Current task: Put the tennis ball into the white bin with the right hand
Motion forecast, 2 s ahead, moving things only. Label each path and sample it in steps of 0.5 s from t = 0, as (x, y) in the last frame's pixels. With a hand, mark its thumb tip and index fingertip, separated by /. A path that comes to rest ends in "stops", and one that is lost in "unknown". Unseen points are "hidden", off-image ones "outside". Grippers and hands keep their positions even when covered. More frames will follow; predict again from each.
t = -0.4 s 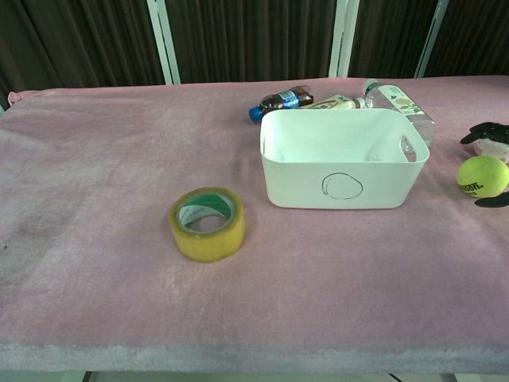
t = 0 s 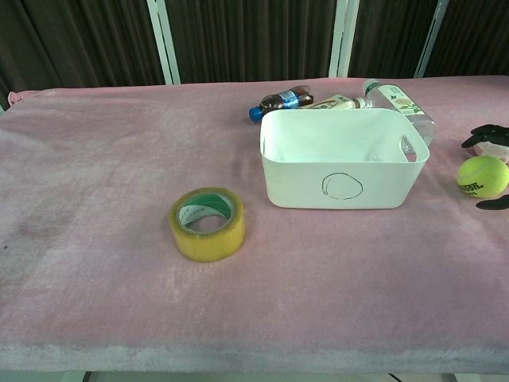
yellow tennis ball: (483, 177) (483, 174) (459, 122) (409, 119) (355, 162)
right robot hand: (476, 205)/(462, 146) (474, 189)/(473, 156) (447, 143)/(450, 101) (413, 135)/(408, 78) (385, 163)/(365, 92)

